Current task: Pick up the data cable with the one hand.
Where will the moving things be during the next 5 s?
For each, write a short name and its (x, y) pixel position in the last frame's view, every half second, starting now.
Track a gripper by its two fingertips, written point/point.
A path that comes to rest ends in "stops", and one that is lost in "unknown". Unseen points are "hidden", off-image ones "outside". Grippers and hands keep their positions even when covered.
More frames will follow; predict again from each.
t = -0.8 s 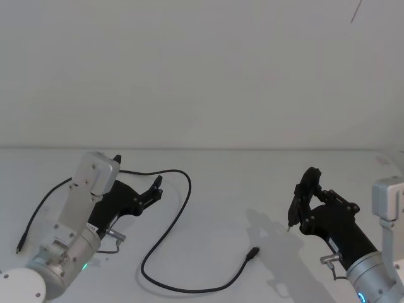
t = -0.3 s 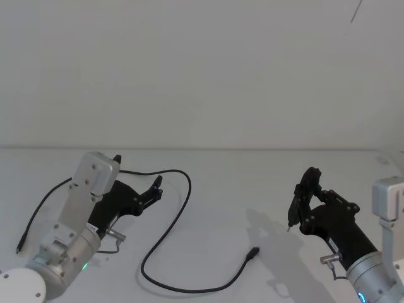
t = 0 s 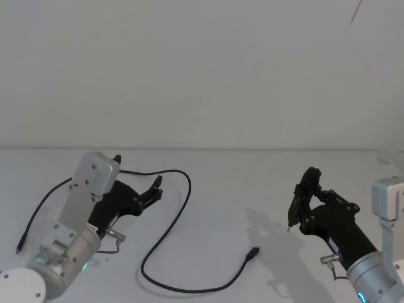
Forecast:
black data cable: (141, 225) (141, 225) (141, 225) (141, 225) (141, 225) (141, 225) (141, 223) (141, 222) (141, 222) (141, 222) (146, 216)
black electric screwdriver: (303, 196) (303, 196) (303, 196) (303, 196) (303, 196) (303, 196) (303, 195) (303, 193) (303, 193) (303, 194) (309, 179)
left gripper: (119, 157)/(160, 177) (119, 157)/(160, 177) (130, 157)/(170, 181) (144, 180)/(175, 212) (158, 203)/(180, 243) (170, 227)/(185, 274) (179, 242)/(192, 288) (186, 256)/(198, 301) (191, 266)/(199, 295) (191, 277)/(194, 286) (203, 266)/(206, 274)
right gripper: (299, 187)/(313, 184) (299, 187)/(313, 184) (299, 187)/(313, 184) (299, 187)/(313, 184) (299, 187)/(313, 184) (299, 187)/(313, 184) (299, 185)/(313, 183) (299, 184)/(313, 181) (299, 184)/(313, 181) (299, 185)/(313, 182) (305, 169)/(319, 167)

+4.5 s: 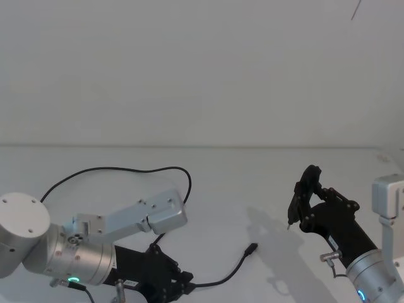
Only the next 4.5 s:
black data cable: (141, 222) (146, 216) (151, 210) (157, 205) (158, 204) stops
black electric screwdriver: (303, 194) (309, 179) (314, 163) (320, 148) (324, 146) (327, 145) (331, 144) (328, 143) stops
left gripper: (191, 277)/(194, 286) (203, 266)/(206, 274) (216, 254)/(218, 262) (228, 243)/(230, 249) (231, 242)/(232, 248) (233, 241)/(235, 248) stops
right gripper: (299, 185)/(313, 182) (305, 169)/(319, 167) (311, 154)/(325, 152) (318, 138)/(331, 137) (321, 137)/(334, 135) (324, 135)/(337, 133) (328, 133)/(340, 131) (326, 133)/(338, 131) stops

